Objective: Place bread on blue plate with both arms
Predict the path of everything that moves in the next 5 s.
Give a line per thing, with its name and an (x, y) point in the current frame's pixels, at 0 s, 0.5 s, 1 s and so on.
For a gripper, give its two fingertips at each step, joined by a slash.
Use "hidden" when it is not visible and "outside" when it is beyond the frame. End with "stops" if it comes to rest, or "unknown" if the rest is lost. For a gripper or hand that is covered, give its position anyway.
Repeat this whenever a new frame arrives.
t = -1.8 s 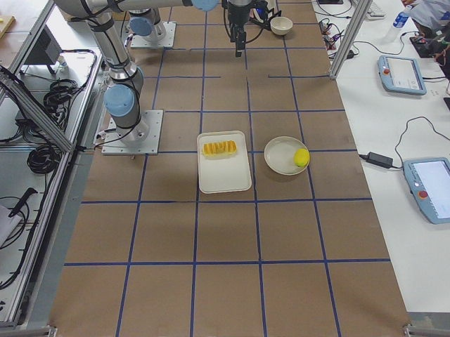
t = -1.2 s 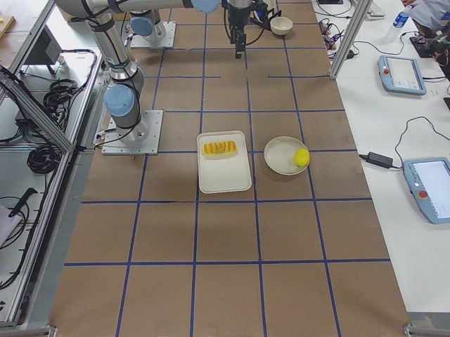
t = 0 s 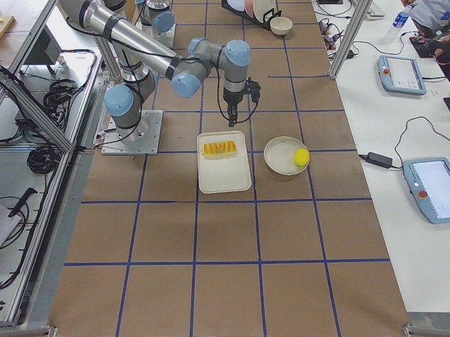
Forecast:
ridged yellow bread: (219, 147) (219, 147) (219, 147) (219, 147) (219, 147) (219, 147) (222, 141) (220, 120) (218, 99) (228, 79) (241, 60)
blue plate: (236, 1) (236, 1) (236, 1) (236, 1) (236, 1) (236, 1) (235, 0) hidden hidden hidden (225, 17)
robot's left gripper: outside outside outside outside outside outside outside outside outside outside (231, 13)/(231, 13)
robot's right gripper: (230, 114)/(232, 128) (223, 127)/(224, 141) (220, 138)/(222, 152) (219, 140)/(221, 153) (220, 143)/(222, 155) (221, 148)/(221, 151) (223, 144)/(224, 146) (223, 127)/(224, 129) (220, 101)/(220, 103) (229, 81)/(229, 83) (244, 57)/(244, 59)

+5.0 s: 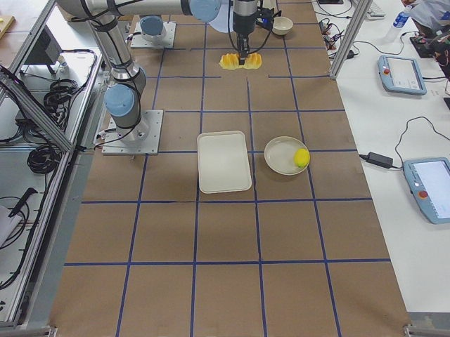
ridged yellow bread: (240, 61) (246, 50) (247, 47) (245, 48) (247, 47) (249, 52) (251, 58) (253, 64) (250, 71) stops
blue plate: (225, 15) (230, 37) (237, 55) (246, 71) stops
robot's left gripper: (230, 10)/(230, 11) (235, 31)/(235, 31) (244, 51)/(244, 52) (251, 59)/(251, 60) (255, 48)/(254, 52) (244, 13)/(243, 21) outside outside outside stops
robot's right gripper: (243, 59)/(243, 61) (248, 48)/(248, 50) (247, 49)/(248, 50) (246, 50)/(246, 51) (247, 48)/(247, 50) (248, 51)/(249, 52) (255, 57)/(255, 58) (254, 64)/(254, 65) (249, 73)/(249, 74) (248, 72)/(248, 75) (247, 67)/(249, 76)

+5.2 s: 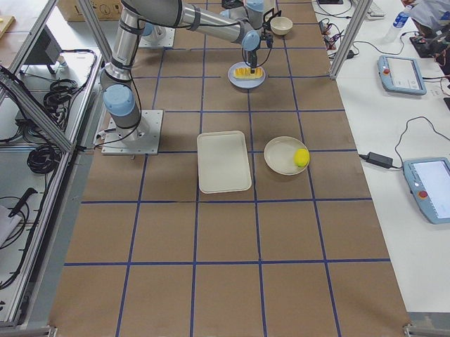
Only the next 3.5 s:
robot's right gripper: (249, 64)/(251, 74) (261, 52)/(264, 62) (272, 51)/(271, 63) (271, 46)/(272, 58) (247, 42)/(247, 55) (238, 40)/(238, 54) stops

